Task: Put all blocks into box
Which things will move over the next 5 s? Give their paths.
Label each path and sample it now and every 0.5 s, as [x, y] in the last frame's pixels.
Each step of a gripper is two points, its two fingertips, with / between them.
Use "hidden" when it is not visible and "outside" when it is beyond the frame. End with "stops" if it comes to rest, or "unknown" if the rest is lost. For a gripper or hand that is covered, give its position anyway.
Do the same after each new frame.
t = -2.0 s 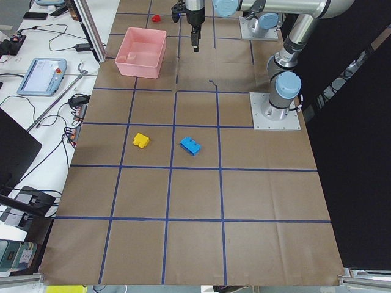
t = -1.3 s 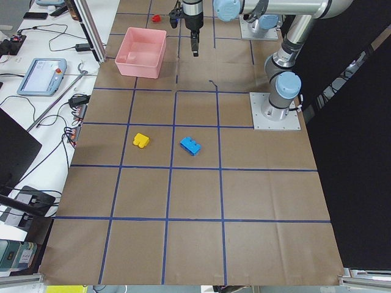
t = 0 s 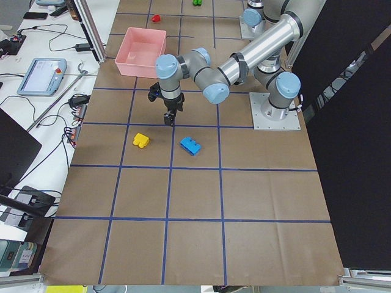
blue block: [190, 146] [190, 146] [190, 146] [191, 146] [191, 145] [183, 138] [169, 126] [153, 104] [147, 82] [141, 61] hidden
robot's left gripper: [173, 125]/[180, 110] [180, 140]/[188, 127] [186, 151]/[196, 139] [189, 152]/[199, 140] [190, 151]/[198, 143] [186, 148]/[193, 141] [167, 131]/[175, 124] [147, 104]/[155, 97] [138, 70]/[145, 63] [138, 56]/[144, 50] [138, 58]/[147, 50]
robot's right gripper: outside outside outside [199, 1]/outside [199, 3]/outside [199, 3]/outside outside outside outside outside [157, 1]/outside

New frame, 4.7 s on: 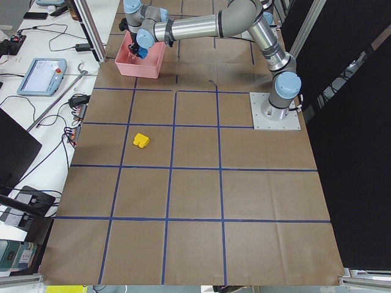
blue block: [139, 51] hidden hidden hidden hidden [140, 64] [140, 64] [140, 64] hidden hidden [140, 64]
yellow block: [141, 140] [141, 140] [141, 140] [141, 140] [141, 140] [141, 141] [141, 141] [140, 138] [135, 110] [130, 74] [129, 55]
green block: hidden hidden [148, 26] [147, 35] [147, 48] [146, 58] [146, 58] [146, 58] hidden hidden [146, 58]
robot's left gripper: [139, 56]/[145, 50] [135, 63]/[145, 54] [128, 92]/[136, 80] [133, 121]/[139, 108] [134, 138]/[141, 125] [135, 147]/[145, 135] [137, 150]/[147, 138] [138, 146]/[145, 139] [132, 121]/[139, 114] [126, 83]/[133, 76] [126, 59]/[132, 52]
robot's right gripper: outside [154, 4]/outside [149, 20]/[152, 15] [148, 38]/[151, 33] [147, 36]/[151, 29] [144, 15]/[147, 7] [154, 14]/[152, 6] [157, 19]/[152, 12] [157, 21]/[153, 16] [155, 19]/[153, 17] [146, 8]/[145, 5]

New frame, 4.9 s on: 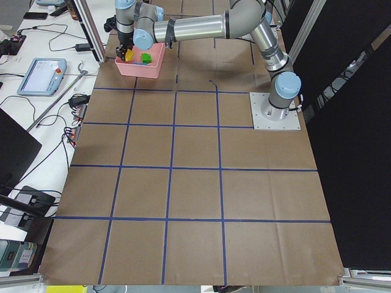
yellow block: [128, 55] [133, 57] [139, 59] stops
red block: hidden hidden hidden hidden [147, 27] [145, 33] [143, 39] [142, 42] stops
robot's left gripper: [124, 62]/[130, 55] [134, 55]/[141, 49] [140, 48]/[150, 39] [155, 45]/[164, 35] [175, 50]/[183, 38] [184, 50]/[189, 38] [184, 48]/[187, 36] stops
robot's right gripper: [148, 10]/[146, 7] [141, 5]/[141, 2] [138, 10]/[139, 7] [140, 25]/[142, 22] [142, 34]/[147, 26] [142, 34]/[146, 26] [143, 36]/[144, 27] [139, 33]/[138, 24] [150, 11]/[150, 2] outside outside

